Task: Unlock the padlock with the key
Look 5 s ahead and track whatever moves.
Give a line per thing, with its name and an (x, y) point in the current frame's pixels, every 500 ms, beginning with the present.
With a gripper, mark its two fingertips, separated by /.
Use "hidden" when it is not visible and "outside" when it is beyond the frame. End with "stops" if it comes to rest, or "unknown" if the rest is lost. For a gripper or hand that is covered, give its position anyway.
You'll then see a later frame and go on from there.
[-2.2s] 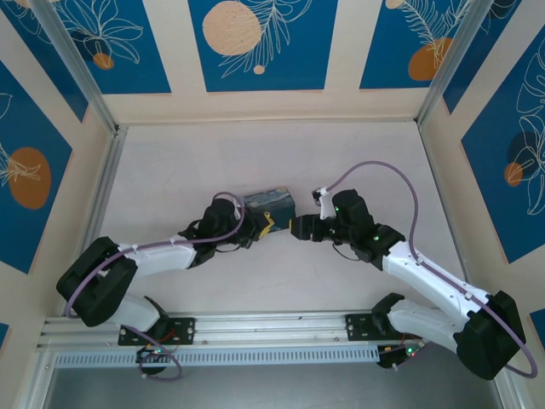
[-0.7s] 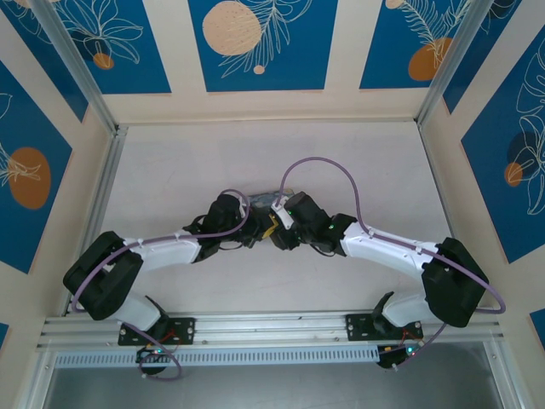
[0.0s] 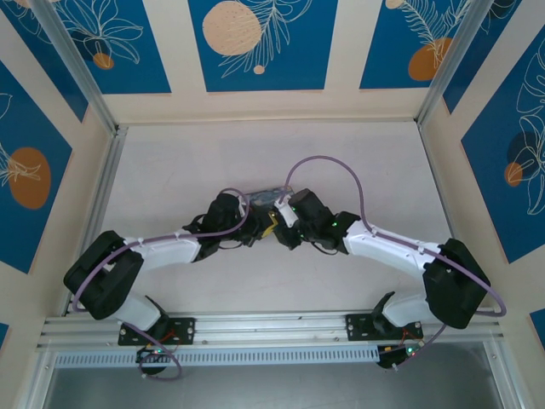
small blue padlock with keys: (272, 228) (272, 240) (272, 244) (271, 243) (270, 233) stops
robot's left gripper: (275, 225)/(276, 224) (271, 236)/(272, 235) (261, 247)/(276, 239) (239, 235)/(261, 224) (234, 220)/(257, 208) (233, 209)/(256, 197) (232, 209)/(253, 195) stops
robot's right gripper: (278, 232)/(282, 229) (285, 237)/(299, 232) (281, 249)/(296, 250) (271, 231)/(288, 235) (272, 222)/(287, 224) (268, 234)/(281, 233) (269, 236)/(272, 236) (274, 240)/(280, 240) (264, 234)/(274, 234) (260, 232)/(267, 232) (266, 232)/(267, 232)

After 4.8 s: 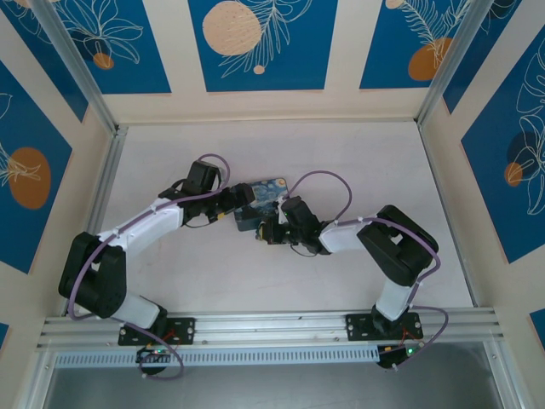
blue Starry Night tin box: (261, 204) (267, 207) (269, 207) (271, 207) stops
small blue padlock with keys: (260, 232) (274, 232) (278, 233) stops
robot's left gripper: (228, 211)/(251, 198) (228, 211)/(251, 199) (226, 211)/(250, 200) (223, 223)/(250, 216) (224, 223)/(252, 217) (225, 223)/(252, 217) (227, 221)/(255, 215) stops
robot's right gripper: (263, 232)/(264, 232) (277, 232)/(278, 232) (282, 232)/(282, 232) (282, 234)/(283, 234) (285, 234)/(286, 234) (285, 234)/(287, 236) (281, 237)/(287, 240) (279, 232)/(285, 235) (276, 230)/(281, 232) (278, 231)/(281, 232) (280, 230)/(281, 231)

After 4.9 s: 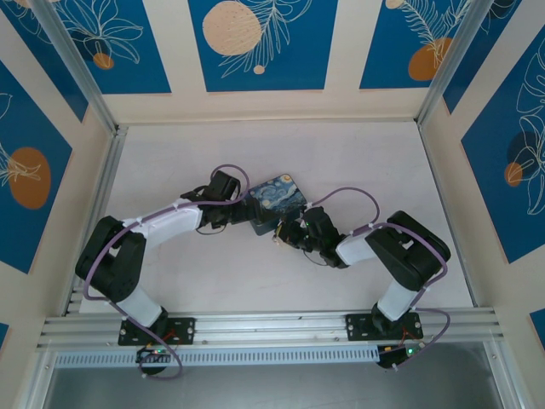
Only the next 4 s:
small blue padlock with keys: (279, 233) (280, 232) (309, 227) (338, 222) (352, 231) (354, 227) stops
robot's left gripper: (229, 220)/(256, 213) (230, 220)/(256, 213) (232, 220)/(258, 212) (232, 220)/(258, 212) (229, 222)/(255, 214) (200, 212)/(230, 205) (155, 202)/(188, 201) (150, 203)/(180, 201) (164, 195)/(193, 197)
robot's right gripper: (280, 230)/(281, 231) (283, 229)/(284, 229) (295, 217)/(296, 218) (336, 216)/(336, 217) (351, 218)/(358, 231) (358, 196)/(373, 216) (373, 183)/(399, 198) (347, 199)/(375, 201) (345, 190)/(372, 190)

